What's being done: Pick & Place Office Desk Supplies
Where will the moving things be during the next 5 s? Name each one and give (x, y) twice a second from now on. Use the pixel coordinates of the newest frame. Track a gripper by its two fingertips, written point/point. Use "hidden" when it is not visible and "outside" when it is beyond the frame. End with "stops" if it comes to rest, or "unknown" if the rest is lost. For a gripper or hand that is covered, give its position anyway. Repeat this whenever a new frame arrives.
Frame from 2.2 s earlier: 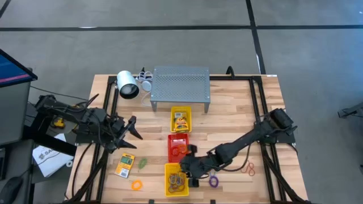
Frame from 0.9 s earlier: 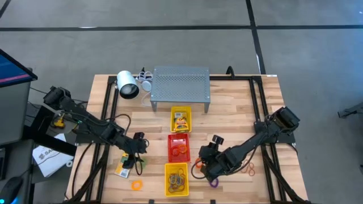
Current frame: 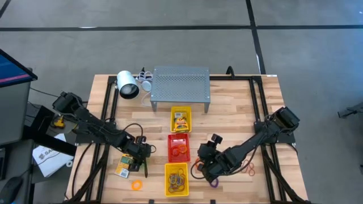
green hair tie: (142, 163) hidden hidden hidden hidden hidden (163, 142) (164, 141) (166, 139) (170, 132) (174, 128)
robot's left gripper: (145, 155)/(143, 163) (144, 155)/(142, 163) (143, 154)/(141, 162) (142, 156)/(141, 159) (145, 154)/(144, 155) (148, 148)/(148, 149) (160, 139)/(160, 140) (162, 137)/(162, 137) (163, 136)/(163, 136) (166, 126)/(166, 127) (172, 126)/(172, 126)
robot's right gripper: (198, 150)/(201, 144) (198, 150)/(201, 144) (198, 150)/(201, 144) (198, 150)/(201, 144) (198, 150)/(201, 144) (197, 150)/(200, 145) (187, 144)/(191, 139) (176, 142)/(178, 136) (190, 134)/(191, 128) (187, 131)/(187, 125) (177, 127)/(178, 121)

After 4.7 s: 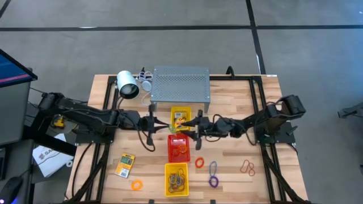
green hair tie: (172, 129) (175, 127) (176, 126) (176, 125) (176, 126) (177, 127) (190, 128) (200, 127) (195, 129) (183, 137) (176, 144)
robot's left gripper: (169, 126)/(169, 126) (172, 125)/(172, 125) (173, 124)/(173, 124) (173, 123)/(173, 124) (174, 123)/(174, 126) (171, 119)/(170, 128) (164, 118)/(163, 128) (162, 120)/(161, 129) (160, 120)/(159, 129) stops
robot's right gripper: (180, 130)/(181, 124) (177, 128)/(178, 122) (177, 129)/(177, 123) (177, 127)/(177, 126) (177, 127)/(177, 127) (177, 129)/(177, 128) (191, 126)/(191, 126) (205, 125)/(205, 125) (198, 128)/(198, 128) (182, 137)/(182, 137) (177, 146)/(177, 146)

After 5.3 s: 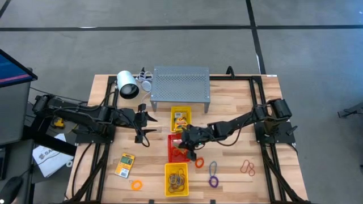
robot's left gripper: (157, 121)/(157, 129) (158, 121)/(157, 129) (158, 121)/(157, 129) (158, 121)/(157, 129) (158, 121)/(157, 129) (158, 121)/(157, 129) (158, 121)/(157, 129) (158, 123)/(157, 131) (157, 127)/(155, 135) (145, 121)/(143, 130) (143, 134)/(140, 141)
robot's right gripper: (179, 147)/(179, 147) (179, 147)/(179, 147) (177, 148)/(177, 148) (176, 150)/(176, 148) (178, 150)/(178, 145) (177, 148)/(177, 140) (182, 144)/(181, 136) (208, 139)/(205, 130) (225, 134)/(222, 126) stops

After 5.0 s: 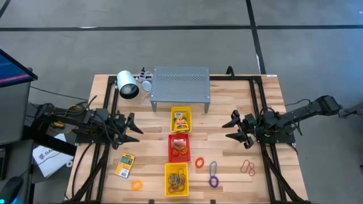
robot's left gripper: (143, 134)/(140, 141) (142, 144)/(139, 150) (136, 152)/(134, 157) (139, 158)/(135, 163) (140, 163)/(136, 169) (142, 168)/(139, 175) (140, 179)/(136, 186) (141, 178)/(137, 185) (141, 177)/(138, 184) (141, 178)/(139, 182) (140, 179)/(140, 181)

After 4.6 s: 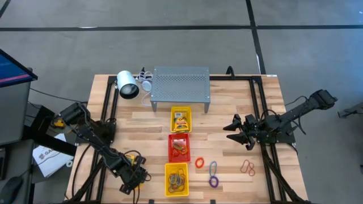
orange hair tie: (137, 185) (138, 184) (144, 178) (149, 170) (162, 154) (171, 142) (178, 131) stops
robot's left gripper: (141, 178)/(139, 182) (140, 180)/(140, 181) (142, 175)/(142, 176) (146, 168)/(146, 168) (160, 150)/(160, 151) (168, 138)/(168, 139) (175, 128)/(175, 128) (176, 125)/(176, 125) (176, 125)/(176, 125) (176, 124)/(176, 126) (175, 122)/(175, 130)
robot's right gripper: (226, 136)/(223, 129) (226, 136)/(223, 129) (226, 136)/(223, 129) (225, 134)/(223, 127) (215, 136)/(213, 129) (194, 142)/(194, 133) (184, 135)/(185, 128) (179, 134)/(179, 127) (179, 133)/(179, 131) stops

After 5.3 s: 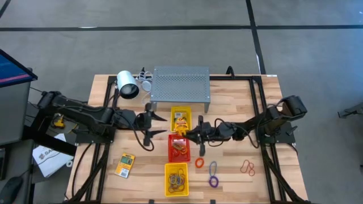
orange hair tie: (181, 131) (181, 136) (174, 144) (175, 147) (175, 149) (176, 151) (176, 153) (177, 155) stops
robot's left gripper: (167, 121)/(167, 130) (161, 133)/(160, 141) (160, 137)/(158, 145) stops
robot's right gripper: (182, 135)/(182, 135) (182, 140)/(182, 140) (175, 148)/(175, 147) (176, 152)/(176, 151) (177, 154)/(177, 153) (177, 156)/(178, 154) (177, 154)/(177, 152) (176, 156)/(177, 151) (179, 154)/(179, 146) (194, 149)/(195, 140) (203, 144)/(202, 137)

